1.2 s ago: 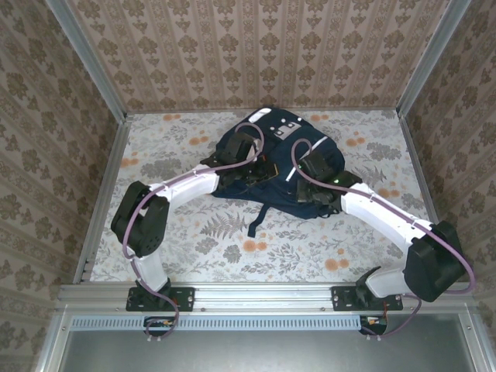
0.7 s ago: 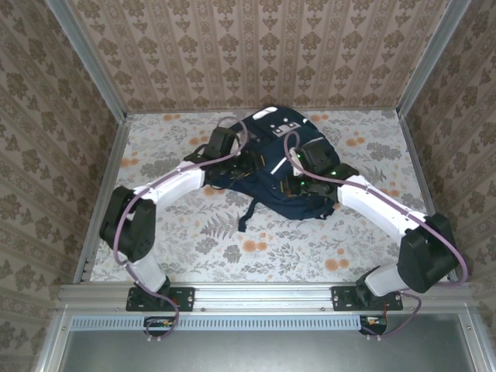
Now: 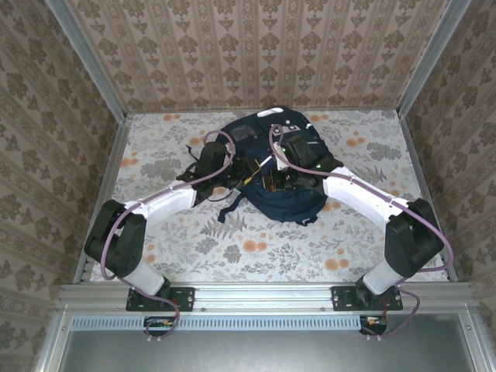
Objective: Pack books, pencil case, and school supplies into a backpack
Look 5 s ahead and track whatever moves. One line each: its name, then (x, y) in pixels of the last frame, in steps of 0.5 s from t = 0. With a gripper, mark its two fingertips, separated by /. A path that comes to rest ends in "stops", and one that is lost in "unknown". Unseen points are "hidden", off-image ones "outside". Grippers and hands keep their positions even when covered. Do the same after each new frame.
navy backpack with white stripe: (275, 161) (276, 160) (276, 160) (270, 160) (265, 160) stops
left gripper: (255, 160)/(260, 168) (257, 162)/(263, 170) (257, 163)/(263, 171) (241, 152)/(245, 161) (224, 144)/(229, 153) (231, 152)/(236, 161) (238, 158)/(244, 168) (240, 160)/(246, 169) (244, 158)/(249, 167) (211, 143)/(217, 155) (160, 183)/(165, 192)
right gripper: (266, 189)/(263, 177) (274, 191)/(272, 179) (294, 188)/(291, 177) (295, 184)/(292, 172) (287, 183)/(284, 171) (262, 188)/(259, 177) (262, 188)/(259, 178) (273, 184)/(270, 173) (287, 176)/(284, 165) (299, 165)/(301, 150) (341, 176)/(387, 183)

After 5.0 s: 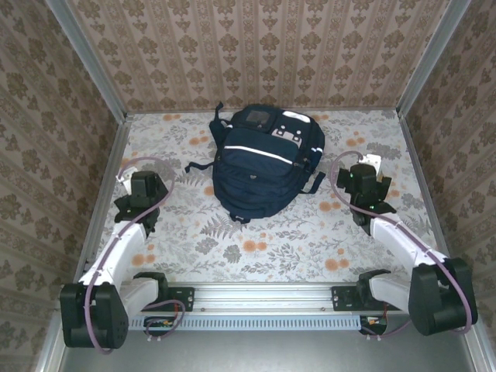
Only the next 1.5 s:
left gripper: (160, 183)/(165, 192) (152, 181)/(170, 185) (143, 179)/(175, 178) (138, 178)/(177, 174)
right gripper: (341, 176)/(387, 183) (338, 175)/(381, 180) (334, 175)/(376, 177) (332, 174)/(373, 175)

